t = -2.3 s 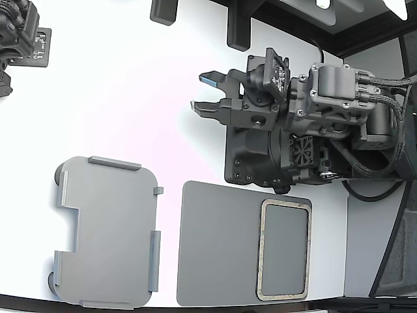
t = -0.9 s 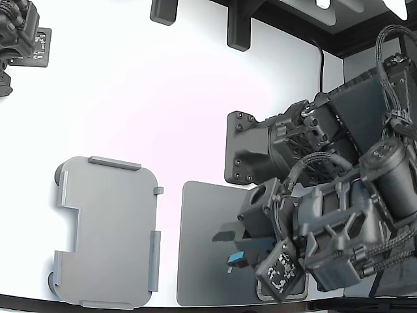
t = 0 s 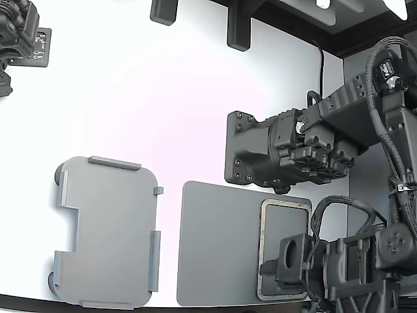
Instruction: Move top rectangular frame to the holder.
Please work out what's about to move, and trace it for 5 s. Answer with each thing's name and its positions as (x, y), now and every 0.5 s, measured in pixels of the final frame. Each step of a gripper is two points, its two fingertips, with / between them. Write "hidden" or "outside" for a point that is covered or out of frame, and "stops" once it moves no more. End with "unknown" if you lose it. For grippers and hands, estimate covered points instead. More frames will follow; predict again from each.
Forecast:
tan rectangular frame: (285, 250) (285, 250) (285, 250) (285, 250) (285, 250) (285, 250) (286, 254) (282, 267) (246, 292) (191, 297) (153, 284)
right gripper: (263, 286)/(260, 269) (270, 295)/(265, 281) (266, 296)/(261, 285) (264, 292)/(259, 282) (263, 286)/(260, 277) (262, 281)/(260, 275) (260, 279)/(259, 276) (256, 282)/(254, 278) (223, 274)/(222, 270) (179, 245)/(177, 246) (157, 224)/(156, 229)

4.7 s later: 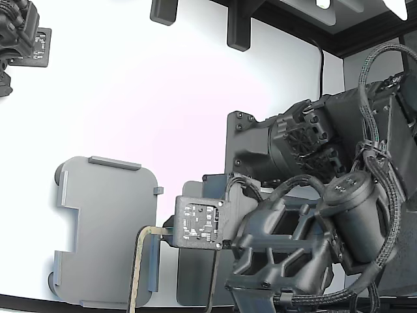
tan rectangular frame: (169, 293) (145, 275) (126, 254) (111, 237) (113, 233) (112, 232) (112, 232) (114, 232) (112, 233) stops
right gripper: (162, 231)/(161, 234) (155, 222)/(155, 227) (151, 217)/(151, 221) (148, 212)/(148, 216) (150, 208)/(150, 213) (148, 208)/(149, 213) (148, 208)/(148, 212) (149, 207)/(150, 211) (147, 208)/(148, 213) (147, 209)/(148, 213) (143, 207)/(147, 216)

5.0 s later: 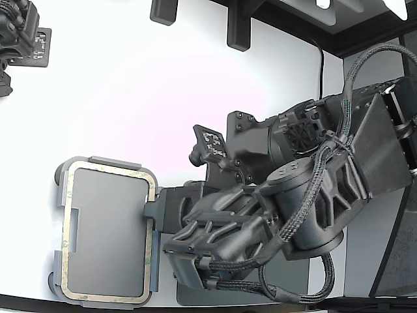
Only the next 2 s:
right gripper: (143, 207)/(147, 216) (165, 134)/(160, 151) (186, 61)/(173, 87) (201, 80)/(193, 110) (201, 78)/(192, 107)

